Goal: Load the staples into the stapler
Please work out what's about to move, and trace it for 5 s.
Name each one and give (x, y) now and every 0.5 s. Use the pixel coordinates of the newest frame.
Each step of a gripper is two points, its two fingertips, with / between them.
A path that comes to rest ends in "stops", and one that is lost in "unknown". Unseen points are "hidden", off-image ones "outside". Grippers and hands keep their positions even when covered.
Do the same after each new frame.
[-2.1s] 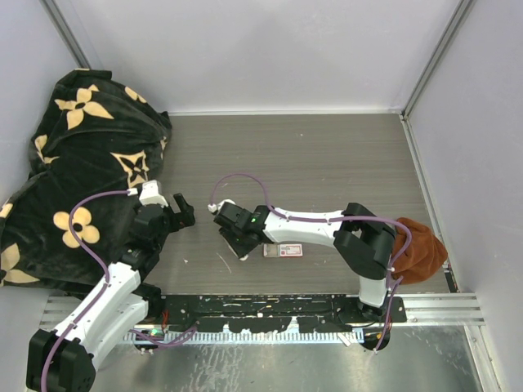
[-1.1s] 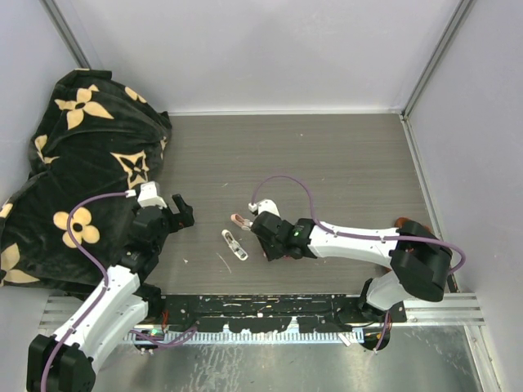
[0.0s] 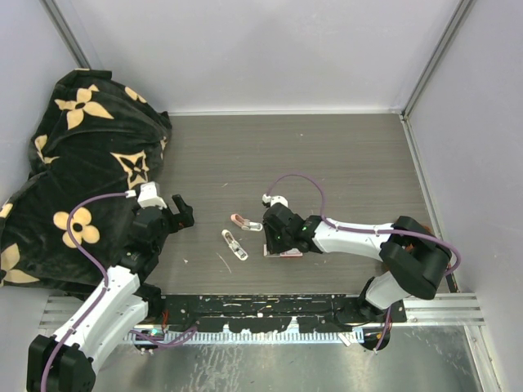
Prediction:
robot's left gripper: (163, 214)/(189, 207) (163, 214)/(189, 207) (163, 214)/(189, 207) (163, 214)/(189, 207) (163, 214)/(189, 207) (163, 214)/(189, 207) (163, 214)/(189, 207) (163, 214)/(189, 207) (166, 211)/(192, 206) (228, 218)/(245, 220) (252, 237)/(268, 240)
robot's right gripper: (268, 248)/(273, 246) (266, 247)/(270, 246) (266, 248)/(270, 247) (266, 245)/(266, 245) (272, 244)/(273, 244) (273, 244)/(275, 244) (269, 246)/(274, 245) (267, 245)/(271, 244) (266, 243)/(273, 242) (284, 230)/(296, 229) (298, 232)/(312, 232)

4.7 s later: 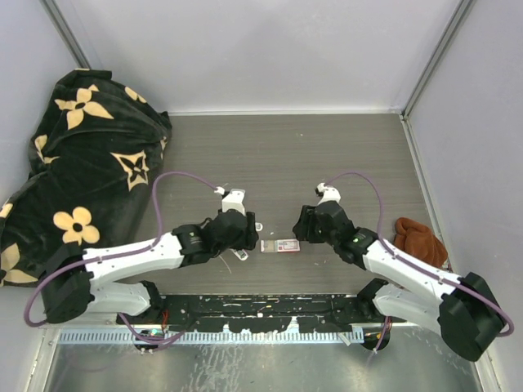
red and white staple box: (280, 246) (280, 246) (280, 246) (280, 246) (283, 251) (285, 256) (291, 267) (293, 271) stops
robot's left gripper: (242, 232)/(257, 234) (258, 240)/(273, 243) (258, 242)/(267, 244) (258, 244)/(265, 246) (261, 246)/(263, 246) (264, 249)/(265, 249) (271, 254)/(272, 255) stops
robot's right gripper: (294, 230)/(308, 230) (298, 233)/(313, 234) (299, 234)/(313, 235) (299, 234)/(313, 235) (299, 234)/(313, 235) (290, 241)/(300, 239) (278, 256)/(285, 252) (278, 256)/(283, 252) (278, 258)/(284, 254) stops

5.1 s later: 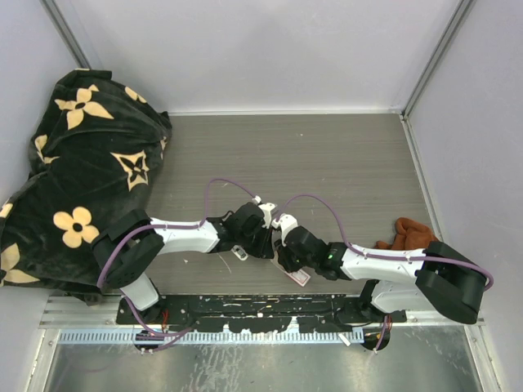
robot's left gripper: (272, 254)/(273, 255) (272, 254)/(273, 254) (267, 238)/(278, 242) (243, 220)/(260, 221) (238, 221)/(256, 220) (243, 224)/(260, 224) (244, 236)/(262, 236) (246, 233)/(265, 234) (246, 230)/(265, 231) (239, 225)/(261, 228) (202, 212)/(227, 210)
robot's right gripper: (279, 261)/(284, 257) (280, 261)/(283, 259) (279, 256)/(282, 254) (279, 251)/(282, 249) (279, 251)/(282, 249) (279, 250)/(283, 248) (279, 249)/(282, 246) (279, 247)/(283, 245) (279, 246)/(282, 244) (279, 247)/(282, 245) (269, 240)/(272, 238)

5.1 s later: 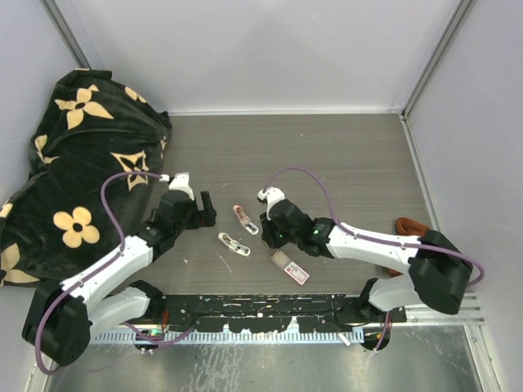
robot's left gripper: (189, 213)/(215, 212) (179, 214)/(205, 212) (179, 214)/(206, 212) (179, 214)/(206, 212) (179, 214)/(206, 212) (179, 214)/(206, 212) (179, 214)/(206, 212) (179, 214)/(206, 212) (178, 214)/(205, 212) (183, 216)/(210, 214) (203, 233)/(224, 229)
robot's right gripper: (264, 237)/(267, 235) (251, 226)/(255, 224) (251, 227)/(254, 225) (252, 228)/(255, 225) (252, 228)/(255, 225) (252, 227)/(255, 224) (252, 226)/(255, 224) (251, 227)/(257, 223) (249, 222)/(259, 215) (261, 236)/(274, 227) (245, 256)/(253, 246)

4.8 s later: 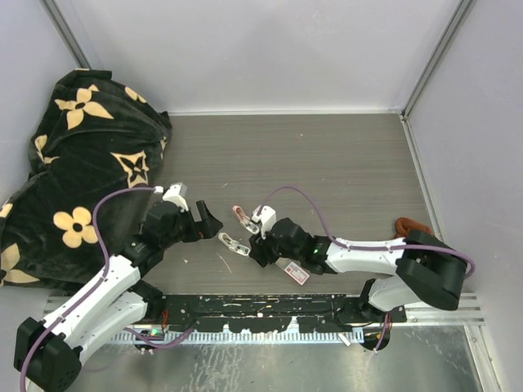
robot's left gripper: (198, 226)/(221, 223) (204, 236)/(226, 231) (208, 236)/(229, 232) (219, 233)/(238, 230) (225, 234)/(242, 232) (227, 238)/(243, 235) (227, 241)/(245, 237) (216, 239)/(236, 234) (209, 237)/(229, 230) (206, 239)/(227, 230) (215, 245)/(233, 236)
robot's right gripper: (250, 253)/(260, 243) (242, 254)/(248, 245) (240, 250)/(243, 246) (239, 250)/(241, 246) (238, 249)/(241, 245) (238, 249)/(241, 245) (238, 249)/(242, 245) (238, 254)/(251, 237) (235, 249)/(248, 235) (236, 250)/(243, 240) (237, 251)/(242, 244)

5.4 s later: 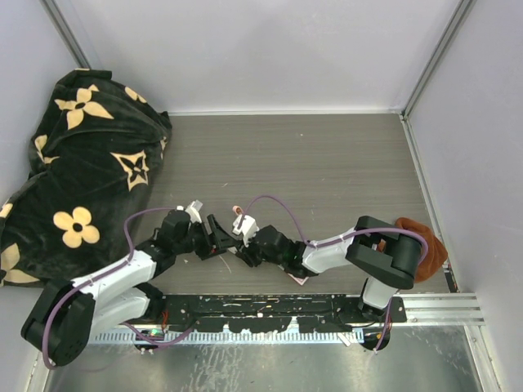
robot's left gripper: (225, 249)/(237, 242) (225, 248)/(237, 240) (230, 248)/(237, 242) (233, 247)/(239, 243) (234, 246)/(238, 242) (238, 241)/(242, 238) (244, 243)/(246, 243) stops
robot's right gripper: (237, 253)/(241, 246) (236, 254)/(240, 247) (235, 254)/(239, 248) (234, 254)/(239, 247) (229, 256)/(241, 239) (244, 239)/(256, 224) (246, 261)/(252, 248) (241, 264)/(243, 261) (239, 265)/(244, 255) (246, 254)/(252, 246) (248, 256)/(250, 253)

